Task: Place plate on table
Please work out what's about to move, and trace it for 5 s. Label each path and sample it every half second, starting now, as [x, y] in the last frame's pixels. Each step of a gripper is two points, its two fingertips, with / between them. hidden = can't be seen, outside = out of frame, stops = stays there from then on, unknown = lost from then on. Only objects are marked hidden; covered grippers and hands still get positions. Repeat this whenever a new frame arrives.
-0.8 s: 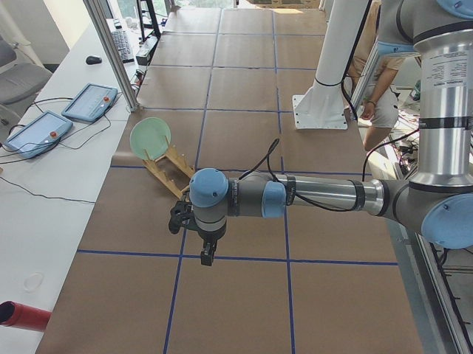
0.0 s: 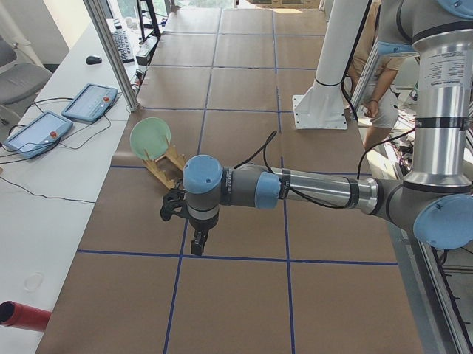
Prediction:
light green plate: [150, 139] [150, 139] [150, 139] [150, 139] [150, 139] [150, 139] [150, 139] [149, 138] [148, 137] [147, 136] [157, 122]
black robot gripper: [197, 256]/[198, 251] [156, 221]/[158, 216] [151, 187]/[153, 182] [154, 164]/[157, 160] [150, 154]/[154, 149] [146, 148]/[151, 143] [144, 144]/[148, 140] [143, 141]/[146, 138] [142, 139]/[144, 137] [140, 137]/[142, 136] [146, 119]/[148, 117]

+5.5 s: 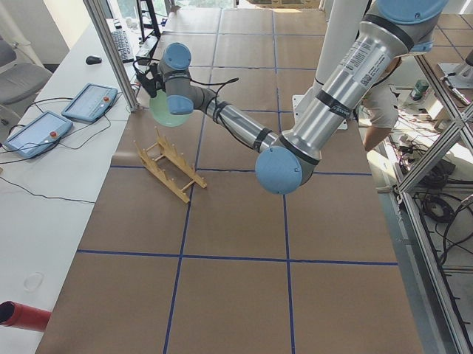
light green plate: [169, 106] [206, 123] [231, 135] [235, 139] stops
black robot gripper: [153, 97]/[155, 96] [196, 112]/[197, 110] [224, 122]/[225, 120] [231, 128]/[231, 126] [215, 127]/[216, 124] [181, 161]/[185, 161] [173, 200]/[176, 200] [181, 233]/[184, 231] [190, 266]/[192, 262] [191, 273]/[192, 268] [188, 268]/[189, 263]

